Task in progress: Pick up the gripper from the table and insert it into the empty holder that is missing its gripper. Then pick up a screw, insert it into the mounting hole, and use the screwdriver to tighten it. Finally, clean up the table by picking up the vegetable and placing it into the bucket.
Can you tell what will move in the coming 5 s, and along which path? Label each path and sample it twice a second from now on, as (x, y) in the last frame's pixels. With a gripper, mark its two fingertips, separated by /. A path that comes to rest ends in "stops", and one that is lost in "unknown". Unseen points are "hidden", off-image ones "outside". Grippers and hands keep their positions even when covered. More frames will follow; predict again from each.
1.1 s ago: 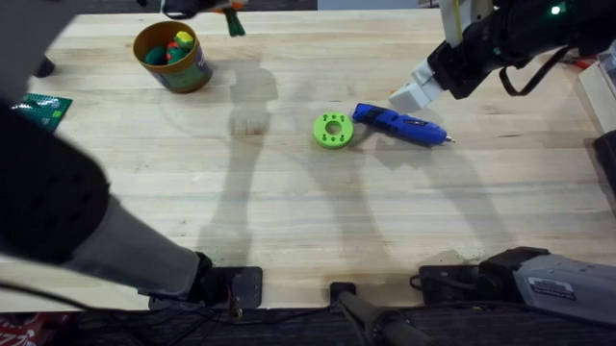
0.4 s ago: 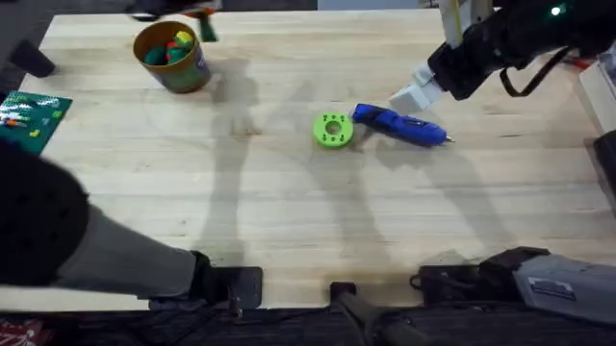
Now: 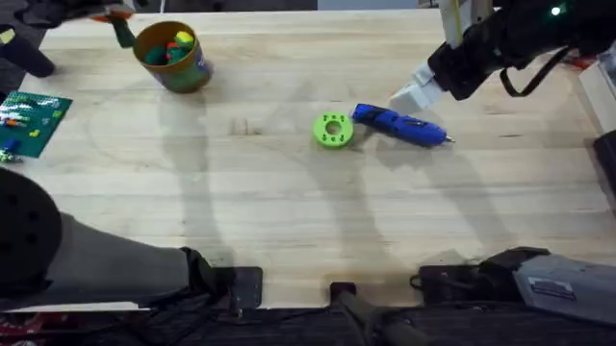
green toy vegetable bundle: (122, 31) (139, 37) (152, 49) (156, 49) (159, 49) hidden hidden hidden hidden hidden hidden
robot's left gripper: (118, 14)/(118, 14) (132, 18)/(132, 18) (144, 35)/(144, 35) (125, 44)/(166, 32) (77, 8)/outside (178, 67)/(236, 64) (215, 105)/(268, 106) stops
robot's right gripper: (398, 96)/(436, 61) (398, 96)/(436, 61) (398, 96)/(436, 61) (398, 96)/(436, 61) (398, 96)/(436, 62) (399, 101)/(437, 67) (401, 107)/(438, 73) stops

